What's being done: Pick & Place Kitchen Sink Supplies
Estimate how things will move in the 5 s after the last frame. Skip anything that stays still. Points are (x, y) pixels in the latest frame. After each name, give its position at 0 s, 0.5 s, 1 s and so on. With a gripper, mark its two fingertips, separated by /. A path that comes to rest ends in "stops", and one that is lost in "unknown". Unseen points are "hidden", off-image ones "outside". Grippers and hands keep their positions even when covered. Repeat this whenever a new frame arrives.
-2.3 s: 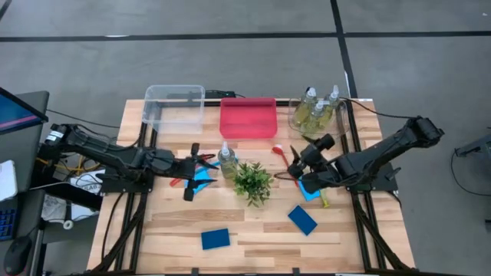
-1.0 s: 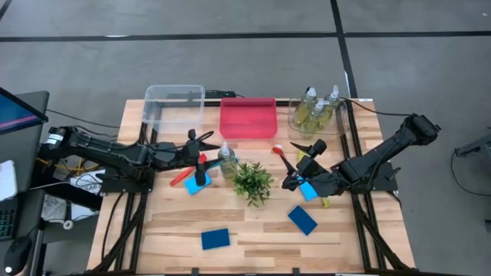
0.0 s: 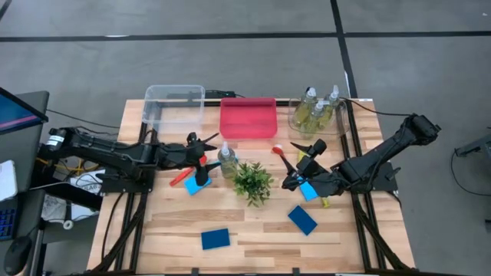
clear soap dispenser bottle: (228, 161) (232, 157) (232, 157) (233, 157) (234, 157) (237, 158) (238, 158) (238, 158) (238, 158) (237, 158) (233, 159)
left gripper: (224, 161)/(219, 133) (228, 158)/(224, 130) (229, 161)/(225, 132) (229, 160)/(226, 131) (233, 164)/(232, 135) (237, 163)/(235, 137) (240, 164)/(238, 141) (241, 164)/(238, 142) (242, 164)/(239, 145) (241, 163)/(238, 146) (235, 164)/(233, 146)

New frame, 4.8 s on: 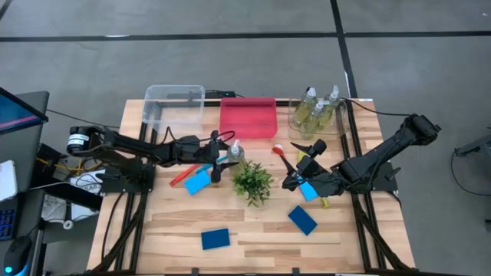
clear soap dispenser bottle: (236, 158) (228, 160) (219, 168) (216, 175) (214, 181) (217, 187) (234, 190) (242, 191) stops
left gripper: (239, 163)/(237, 146) (230, 165)/(228, 147) (220, 173)/(220, 155) (216, 181)/(217, 163) (214, 187)/(217, 169) (218, 193)/(222, 175) (234, 198)/(237, 179) (243, 200)/(245, 181) stops
right gripper: (280, 155)/(290, 143) (278, 156)/(288, 144) (273, 159)/(281, 146) (261, 172)/(265, 156) (250, 187)/(253, 169) (245, 197)/(248, 176) (247, 201)/(248, 180) (246, 200)/(249, 180) (243, 198)/(246, 180) (239, 196)/(242, 181) (237, 194)/(241, 181)

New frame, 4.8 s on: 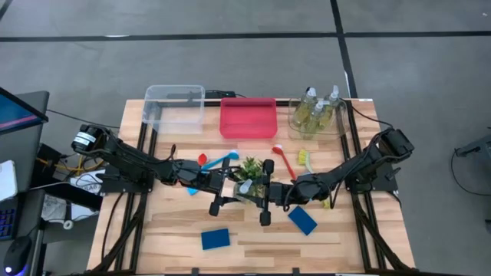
clear soap dispenser bottle: (244, 192) (242, 191) (241, 189) (238, 188) (238, 187) (243, 189) (259, 179) (279, 158) (300, 138) (304, 134) (303, 136)
left gripper: (245, 200)/(247, 182) (244, 200)/(246, 182) (243, 200)/(245, 182) (242, 200)/(243, 182) (243, 199)/(243, 181) (242, 201)/(243, 178) (237, 201)/(239, 176) (230, 199)/(233, 175) (222, 198)/(227, 173) stops
right gripper: (236, 194)/(240, 181) (239, 194)/(242, 182) (241, 194)/(244, 182) (242, 193)/(245, 182) (241, 192)/(244, 181) (240, 193)/(244, 182) (252, 179)/(258, 169) (272, 154)/(280, 147) (291, 128)/(303, 126) (295, 123)/(308, 121) (295, 123)/(308, 121)

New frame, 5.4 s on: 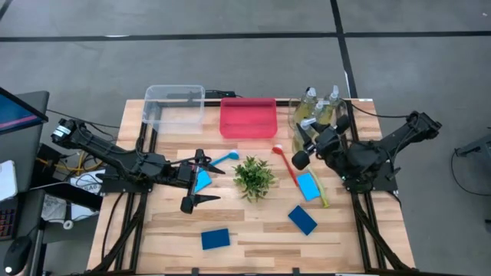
clear soap dispenser bottle: (303, 136) (293, 154) (290, 165) (292, 165) (303, 149) (314, 134) (324, 123) (333, 120) (342, 116) (346, 112) (342, 111)
right gripper: (295, 123)/(308, 121) (285, 144)/(296, 140) (279, 160)/(289, 155) (280, 163)/(292, 156) (295, 146)/(306, 140) (309, 129)/(320, 124) (321, 117)/(332, 114) (331, 114)/(342, 112) (340, 110)/(352, 110) (344, 107)/(356, 108) (339, 104)/(352, 106)

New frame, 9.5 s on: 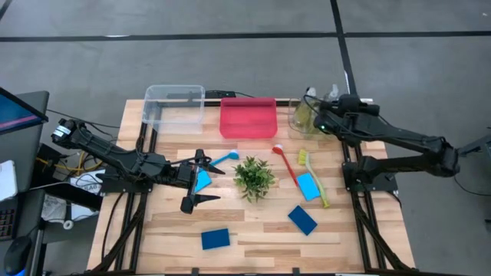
left gripper: (221, 198)/(226, 173) (221, 198)/(226, 173) (221, 198)/(226, 173) (221, 198)/(226, 173) (221, 198)/(226, 173) (221, 198)/(226, 174) (221, 198)/(226, 174) (221, 198)/(226, 174) (205, 192)/(209, 170) (195, 189)/(199, 166) (202, 187)/(204, 154)
right gripper: (337, 110)/(349, 111) (335, 108)/(350, 110) (328, 109)/(354, 112) (321, 112)/(344, 108) (308, 127)/(324, 119) (294, 161)/(303, 150) (275, 197)/(279, 182) (260, 179)/(261, 163) (261, 169)/(263, 154) (264, 171)/(266, 155) (266, 182)/(266, 166)

